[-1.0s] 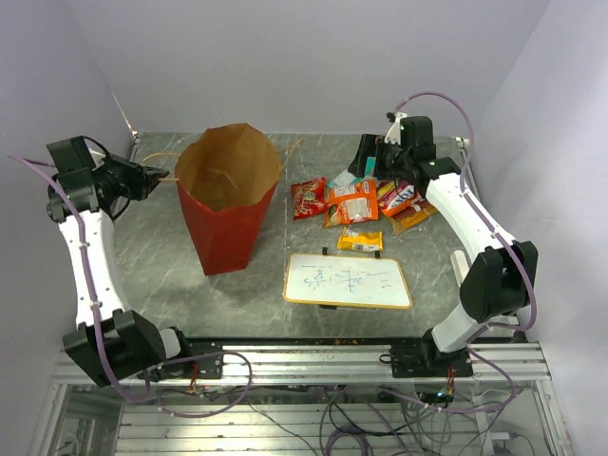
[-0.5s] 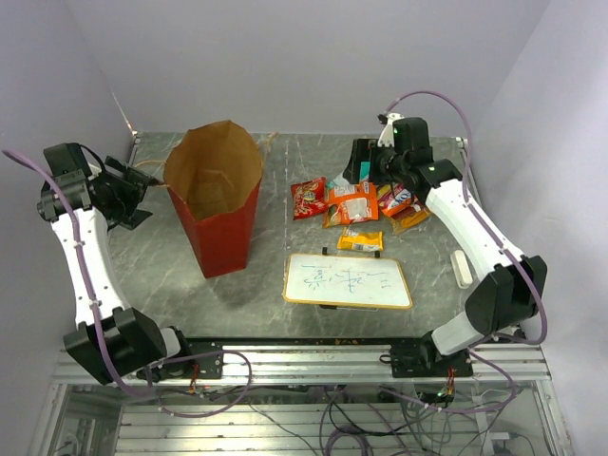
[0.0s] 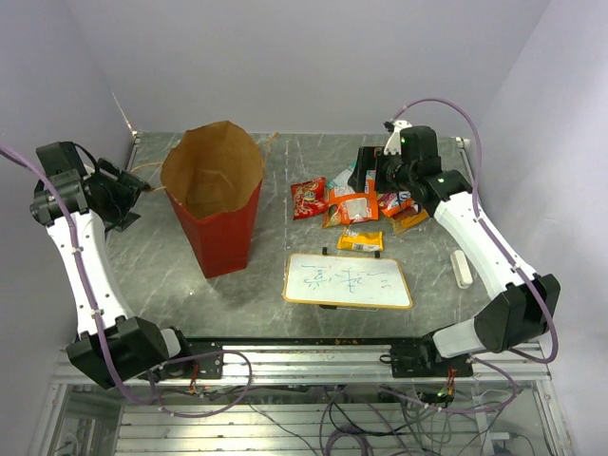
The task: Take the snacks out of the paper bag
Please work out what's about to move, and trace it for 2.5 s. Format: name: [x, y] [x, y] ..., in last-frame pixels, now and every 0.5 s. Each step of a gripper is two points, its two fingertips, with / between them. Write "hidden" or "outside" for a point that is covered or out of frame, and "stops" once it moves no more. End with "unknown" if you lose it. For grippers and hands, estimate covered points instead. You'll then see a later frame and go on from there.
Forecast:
red paper bag: [214, 195] [200, 200] stops
robot's left gripper: [137, 214]/[151, 188] [121, 240]/[131, 220] [118, 219]/[133, 189] [76, 209]/[96, 174] [118, 109]/[162, 105] [168, 124]/[205, 129]
robot's right gripper: [349, 182]/[381, 181] [343, 186]/[375, 181] [341, 187]/[373, 181] [343, 186]/[376, 181] [386, 157]/[428, 157] [427, 149]/[472, 154]

